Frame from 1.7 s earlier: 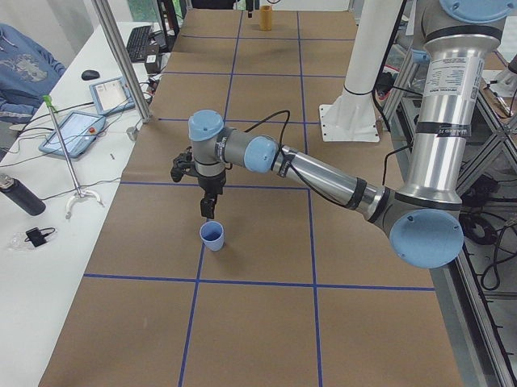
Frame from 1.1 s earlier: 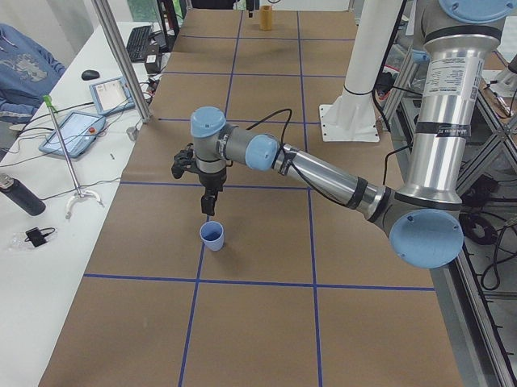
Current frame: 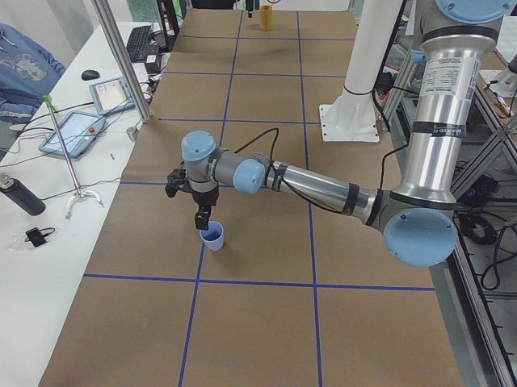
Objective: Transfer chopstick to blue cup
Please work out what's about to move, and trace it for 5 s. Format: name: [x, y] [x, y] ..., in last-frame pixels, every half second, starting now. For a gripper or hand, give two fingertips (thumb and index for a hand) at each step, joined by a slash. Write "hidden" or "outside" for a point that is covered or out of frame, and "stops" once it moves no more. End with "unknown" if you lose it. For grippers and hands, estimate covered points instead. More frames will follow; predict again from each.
blue cup: [212, 236] [212, 236] [212, 236] [213, 236] [213, 235] [214, 235] [220, 183] [227, 128] [239, 110] [253, 110] [253, 112]
robot's left gripper: [205, 229]/[213, 207] [197, 239]/[202, 216] [201, 248]/[205, 225] [206, 255]/[209, 231] [211, 255]/[213, 232] [216, 242]/[216, 234] [217, 198]/[217, 197] [222, 127]/[222, 126] [244, 108]/[244, 107] [255, 113]/[255, 113] [255, 114]/[255, 114]
robot's right gripper: [251, 18]/[249, 11] [251, 20]/[249, 13] [251, 21]/[249, 14] [251, 21]/[250, 14] [251, 21]/[250, 14] [251, 22]/[250, 15] [252, 23]/[250, 16] [251, 23]/[250, 16] [251, 23]/[250, 16] [249, 13]/[248, 7] [251, 4]/outside

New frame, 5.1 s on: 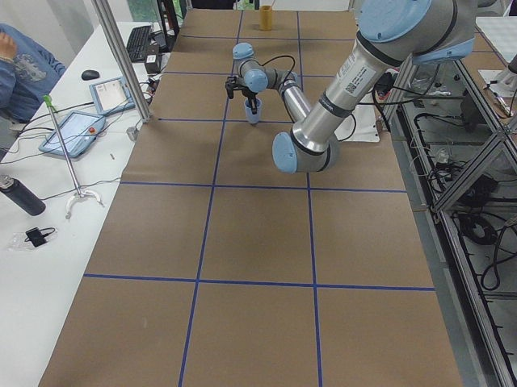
person's hand: [2, 35]/[6, 34] outside outside outside outside outside outside outside outside [20, 48]/[26, 46] [42, 85]/[47, 88]
robot's left gripper: [255, 114]/[255, 114] [252, 109]/[251, 102] [244, 105]/[242, 90] [244, 106]/[241, 91] [245, 108]/[242, 93] [244, 108]/[242, 93] [245, 109]/[242, 94] [246, 110]/[243, 95] [246, 113]/[243, 97] [235, 120]/[235, 103] [228, 141]/[231, 124]
robot's right gripper: [252, 3]/outside outside [272, 1]/outside outside [276, 2]/outside [276, 5]/[278, 1] [275, 2]/[275, 1] outside outside outside outside

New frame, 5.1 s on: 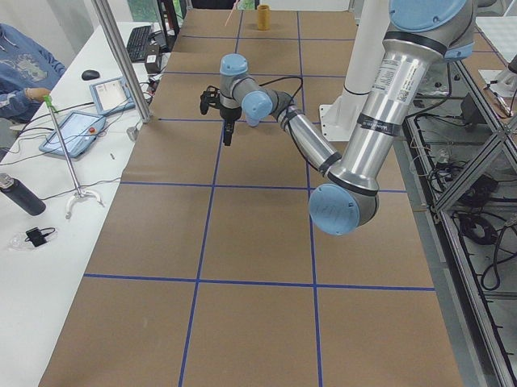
pink chopstick: [232, 10] [238, 34] [245, 58] [251, 82] [255, 91] [258, 99] [260, 103] stops
person's hand: [45, 90]/[50, 94] outside outside outside outside outside [36, 96]/[41, 101] outside outside outside outside
robot's left gripper: [227, 145]/[230, 128] [225, 169]/[230, 151] [223, 174]/[229, 156] [223, 173]/[228, 156] [224, 173]/[228, 155] [224, 173]/[228, 156] [223, 173]/[227, 155] [214, 183]/[221, 164] [211, 187]/[219, 168] [209, 192]/[218, 173] [209, 191]/[217, 172]
robot's right gripper: outside [248, 25]/[249, 25] [254, 57]/[255, 57] [257, 70]/[258, 70] [260, 74]/[261, 73] [255, 75]/[262, 71] [241, 55]/[251, 52] [231, 28]/[237, 25] [240, 24]/[240, 16] stops

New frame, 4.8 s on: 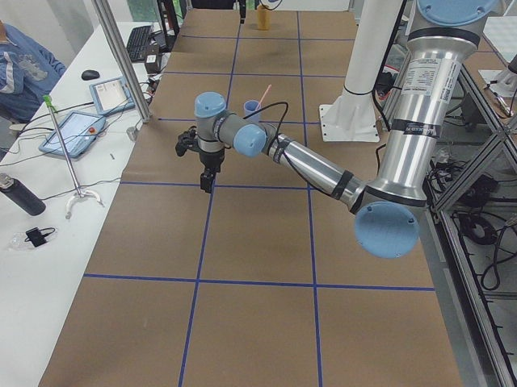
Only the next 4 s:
person's hand: outside outside outside outside [6, 30]/[13, 31] [39, 70]/[45, 74] [49, 77]/[57, 82] [48, 66]/[57, 70] [47, 56]/[57, 58]
robot's left gripper: [209, 192]/[217, 173] [208, 189]/[217, 171] [209, 193]/[217, 174] [209, 193]/[217, 174] [212, 180]/[218, 161] [214, 176]/[221, 156] [219, 167]/[226, 147] [216, 175]/[222, 154] [212, 202]/[223, 181]

